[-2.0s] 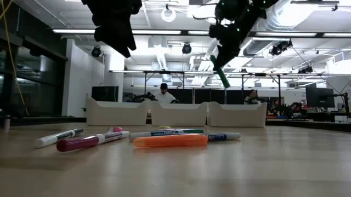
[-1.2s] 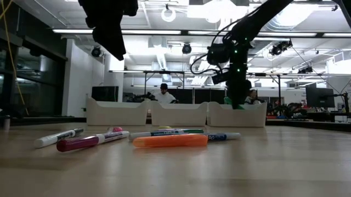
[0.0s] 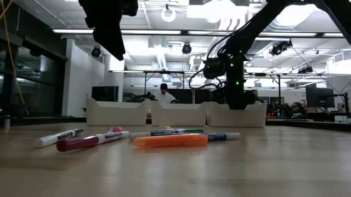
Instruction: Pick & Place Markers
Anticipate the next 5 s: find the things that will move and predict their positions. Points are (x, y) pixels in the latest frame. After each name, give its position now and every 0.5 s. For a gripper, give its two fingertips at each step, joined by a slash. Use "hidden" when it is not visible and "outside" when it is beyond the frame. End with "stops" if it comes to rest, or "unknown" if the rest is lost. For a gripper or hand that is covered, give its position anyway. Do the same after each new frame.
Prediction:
robot's left gripper: (122, 59)/(123, 53) (122, 59)/(123, 53) (121, 59)/(122, 54) (112, 64)/(112, 60) (99, 75)/(98, 73) (95, 72)/(91, 67) (89, 69)/(86, 56) (90, 66)/(86, 53) (89, 66)/(85, 53) (86, 69)/(81, 56) (85, 70)/(80, 57)
robot's right gripper: (235, 122)/(234, 120) (236, 122)/(234, 120) (237, 120)/(233, 116) (232, 100)/(230, 95) (220, 71)/(223, 70) (211, 59)/(211, 62) (224, 81)/(215, 84) (232, 114)/(217, 114) (240, 139)/(223, 136) (245, 157)/(229, 152) (243, 159)/(241, 158)

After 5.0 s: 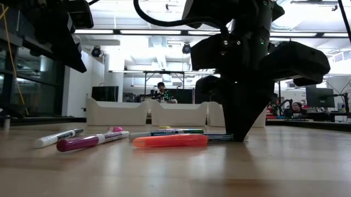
blue Expo marker: (202, 137) (201, 136) (198, 110) (187, 77) (173, 45) (158, 14) (155, 6) (155, 7) (155, 7) (154, 10) (147, 31)
magenta Expo marker: (93, 141) (93, 141) (90, 141) (88, 141) stops
red Expo marker: (110, 131) (110, 131) (106, 131) (103, 131) (102, 131) stops
robot's left gripper: (85, 70)/(80, 57) (85, 70)/(80, 57) (87, 68)/(82, 55) (121, 37)/(118, 22) (142, 22)/(144, 8) (151, 10)/outside (161, 8)/outside (162, 4)/(162, 2) (162, 5)/(162, 3) (161, 7)/(162, 5) (156, 36)/(157, 34)
robot's right gripper: (243, 159)/(240, 158) (243, 152)/(242, 152) (235, 117)/(234, 117) (199, 62)/(199, 63) (165, 17)/(165, 18) (161, 13)/(161, 13) (159, 13)/(159, 14) (159, 14)/(159, 14) (159, 14)/(159, 15) (158, 12)/(161, 19) (180, 13)/(184, 23)

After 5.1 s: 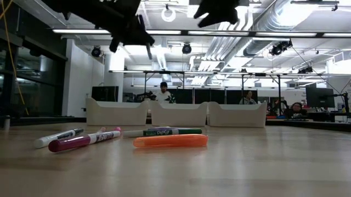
blue Expo marker: (145, 37) (138, 56) (122, 60) (116, 81) hidden hidden hidden hidden hidden hidden hidden
robot's left gripper: (153, 44)/(154, 43) (144, 62)/(145, 61) (126, 67)/(127, 66) (118, 88)/(119, 87) (115, 95)/(116, 95) (110, 104)/(110, 104) (111, 105)/(111, 105) (112, 96)/(114, 96) (111, 68)/(115, 68) (99, 55)/(105, 54) (56, 53)/(67, 52)
robot's right gripper: (193, 16)/(197, 25) (219, 25)/(224, 32) (225, 33)/(229, 39) (230, 44)/(234, 48) (229, 47)/(234, 50) (228, 47)/(234, 49) (229, 47)/(234, 49) (227, 46)/(232, 48) (226, 44)/(230, 47) (224, 41)/(227, 45) (225, 37)/(226, 42)

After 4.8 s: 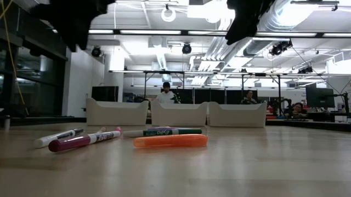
black Expo marker: (59, 137) (59, 137) (56, 137) (52, 137) (51, 137) (51, 137) (52, 137) (47, 136) (80, 107) (106, 83) (124, 75)
robot's left gripper: (75, 51)/(84, 50) (45, 66)/(60, 65) (51, 99)/(69, 98) (50, 122)/(69, 122) (41, 138)/(60, 139) (24, 162)/(33, 163) (25, 164)/(28, 165) (41, 141)/(43, 142) (77, 108)/(79, 108) (103, 85)/(105, 85) (119, 77)/(120, 77)
robot's right gripper: (226, 39)/(227, 44) (225, 35)/(226, 41) (225, 33)/(226, 39) (227, 34)/(229, 41) (229, 35)/(230, 42) (231, 37)/(233, 43) (233, 38)/(235, 44) stops

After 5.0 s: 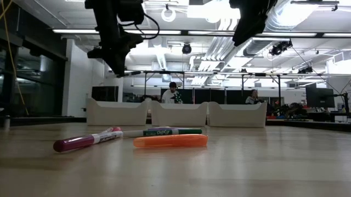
black Expo marker: (124, 75) (118, 83) (114, 101) hidden hidden hidden hidden hidden hidden hidden hidden
robot's left gripper: (119, 77)/(120, 77) (114, 86)/(115, 86) (110, 103)/(110, 103) (109, 112)/(110, 112) (111, 112)/(111, 112) (110, 111)/(112, 112) (112, 100)/(115, 100) (109, 75)/(113, 75) (106, 65)/(112, 65) (94, 90)/(104, 88) (89, 95)/(103, 93)
robot's right gripper: (233, 41)/(235, 45) (230, 41)/(233, 44) (228, 40)/(232, 44) (228, 40)/(232, 44) (229, 41)/(232, 44) (229, 41)/(232, 44) (228, 40)/(232, 44) (233, 43)/(236, 46) (238, 45)/(240, 48) (240, 44)/(242, 49) (241, 45)/(243, 49)

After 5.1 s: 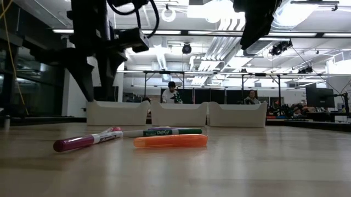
magenta Expo marker: (88, 141) (88, 141) (67, 139) stops
red Expo marker: (106, 131) (106, 131) (103, 131) (99, 132) (99, 131) (103, 131) (93, 130) (87, 129) (83, 126) (56, 125) (37, 125)
pink highlighter: (117, 130) (117, 130) (116, 130) (114, 130) (116, 129) (135, 130) (145, 130) stops
robot's left gripper: (91, 100)/(106, 97) (95, 128)/(111, 127) (90, 139)/(106, 139) (75, 143)/(90, 145) (76, 144)/(85, 146) (79, 145)/(81, 145) (82, 137)/(83, 137) (95, 108)/(96, 108) (114, 87)/(114, 87) (68, 100)/(71, 101) (20, 123)/(38, 129)

